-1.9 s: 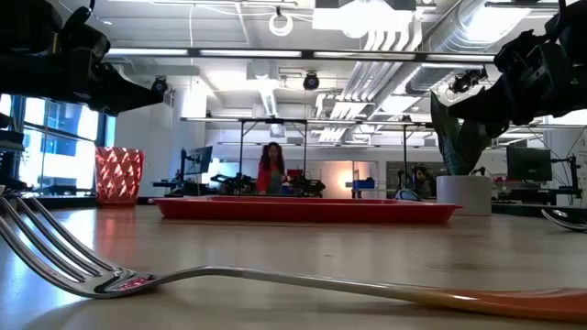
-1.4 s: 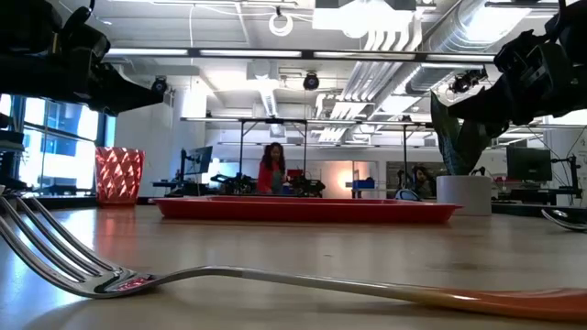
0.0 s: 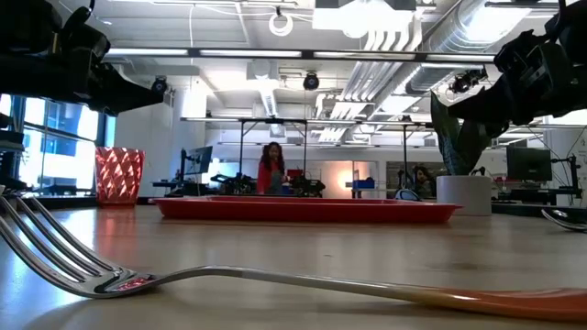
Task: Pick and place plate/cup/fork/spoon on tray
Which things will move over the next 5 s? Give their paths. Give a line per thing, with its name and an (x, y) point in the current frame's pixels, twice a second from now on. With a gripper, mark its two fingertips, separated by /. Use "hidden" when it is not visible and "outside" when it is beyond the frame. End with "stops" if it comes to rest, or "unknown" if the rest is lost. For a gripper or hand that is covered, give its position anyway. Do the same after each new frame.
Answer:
robot's left gripper: (163, 100)/(163, 100) (163, 100)/(163, 100) (163, 100)/(163, 100) (161, 47)/(161, 46) (173, 79)/(175, 76) (187, 110)/(189, 102) (187, 67)/(190, 60) (209, 37)/(213, 31) (228, 54)/(230, 52) (238, 65)/(240, 64) (239, 69)/(241, 70)
robot's right gripper: (448, 114)/(448, 114) (448, 114)/(448, 114) (443, 115)/(443, 115) (445, 112)/(445, 112) (442, 134)/(444, 137) (469, 159)/(479, 164) (528, 186)/(539, 189) (478, 151)/(487, 161) (302, 131)/(309, 141) (225, 128)/(233, 135) (261, 160)/(271, 163)

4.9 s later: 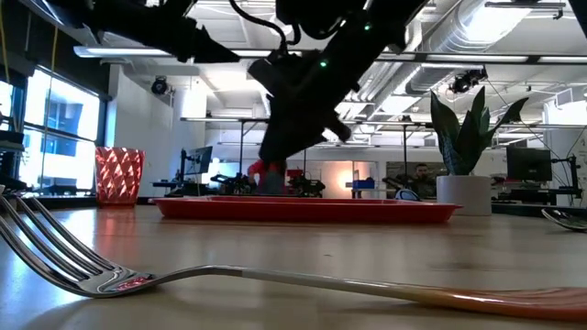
metal fork with orange handle: (293, 273) (293, 273) (293, 273) (293, 273) (337, 271) (394, 268) stops
round tan plate: hidden hidden hidden (11, 209) (49, 188) (114, 162) (187, 168) (256, 178) (297, 193) (305, 198) (305, 198)
robot's left gripper: (238, 60)/(240, 61) (214, 84)/(214, 81) (182, 51)/(182, 44) (186, 44)/(186, 40) (187, 41)/(188, 37) (184, 41)/(187, 40) (186, 47)/(189, 49) (187, 74)/(191, 77) (209, 94)/(212, 97) (201, 101)/(206, 106) (189, 95)/(192, 101)
robot's right gripper: (261, 158)/(271, 162) (149, 139)/(162, 150) outside/(55, 189) (4, 218)/(57, 233) (89, 210)/(90, 211) (176, 143)/(176, 143) (240, 152)/(240, 152) (296, 155)/(296, 155) (350, 195)/(350, 195) (350, 187)/(359, 188) (320, 110)/(331, 119)

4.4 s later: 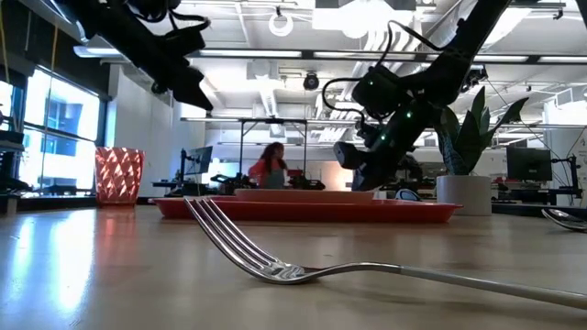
robot's left gripper: (207, 104)/(211, 108) (191, 96)/(194, 102) (185, 102)/(188, 105) (181, 40)/(185, 34) (150, 32)/(156, 26) (144, 48)/(151, 45) (151, 74)/(159, 73) (161, 80)/(168, 80) (169, 92)/(176, 93) (165, 129)/(173, 128) (145, 144)/(153, 145)
robot's right gripper: (351, 191)/(358, 192) (327, 125)/(339, 132) (313, 84)/(324, 96) (259, 61)/(268, 70) (186, 82)/(199, 89) (179, 120)/(191, 126) (198, 105)/(212, 104) (317, 109)/(329, 102) (376, 106)/(380, 108) (375, 96)/(378, 105) (365, 89)/(373, 106)

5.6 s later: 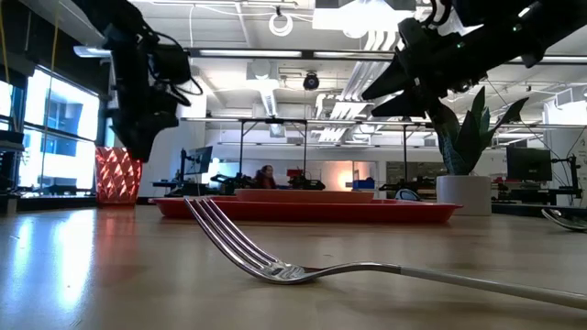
red textured cup: (118, 176) (171, 153) (214, 138) (218, 154) (222, 170) (225, 180) stops
robot's left gripper: (136, 158)/(143, 161) (153, 149)/(154, 150) (214, 142)/(214, 142) (224, 168)/(224, 169) (222, 168)/(222, 169) (227, 115)/(233, 116) (268, 81)/(276, 74) (272, 75)/(281, 72) (265, 88)/(275, 85) (264, 88)/(275, 86) (262, 93)/(271, 94)
robot's right gripper: (361, 98)/(370, 114) (361, 99)/(369, 114) (360, 99)/(369, 114) (359, 95)/(367, 108) (359, 99)/(369, 112) (377, 128)/(388, 137) (455, 172)/(460, 173) (525, 178)/(530, 179) outside outside outside

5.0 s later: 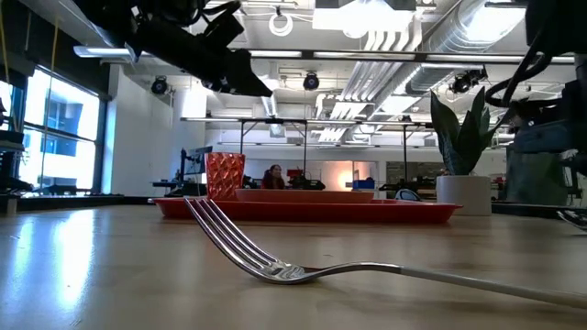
round tan plate: (305, 198) (305, 198) (305, 198) (305, 198) (303, 198) (296, 198) (287, 198) stops
metal spoon: (577, 221) (515, 174) (393, 169) (389, 199) (384, 203) stops
robot's left gripper: (262, 93)/(271, 94) (258, 91)/(267, 93) (247, 85)/(258, 92) (240, 75)/(250, 82) (233, 70)/(243, 77) (226, 72)/(234, 79) (217, 66)/(225, 70) (221, 64)/(228, 68) (239, 47)/(240, 39) (259, 34)/(256, 18) outside
robot's right gripper: outside (487, 174)/(487, 174) (386, 167)/(386, 167) (380, 206)/(380, 206) (370, 202)/(371, 202) (365, 201)/(373, 203) (347, 166)/(357, 168) (323, 160)/(332, 168) (304, 121)/(314, 138) (320, 102)/(330, 116) (353, 109)/(358, 123)

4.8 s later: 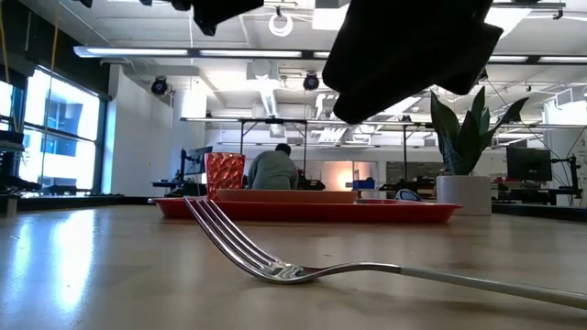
metal fork with orange handle: (394, 268) (394, 268) (394, 268) (400, 265) (401, 158) (411, 89) (396, 171) (404, 201) stops
robot's left gripper: (264, 0)/outside (212, 45)/(191, 14) (175, 84)/(151, 57) (189, 113)/(160, 94) (181, 153)/(146, 138) (197, 162)/(176, 157) (177, 202)/(161, 209) (176, 204)/(164, 207) (171, 202)/(154, 204) (188, 185)/(175, 188) (276, 103)/(271, 98)
robot's right gripper: (338, 92)/(345, 118) (371, 158)/(376, 161) (358, 142)/(366, 161) (405, 290)/(399, 269) (370, 224)/(371, 223) (391, 88)/(391, 88) (389, 169)/(389, 169) (396, 209)/(396, 209) (385, 204)/(396, 203) (372, 170)/(383, 169) (369, 144)/(371, 144)

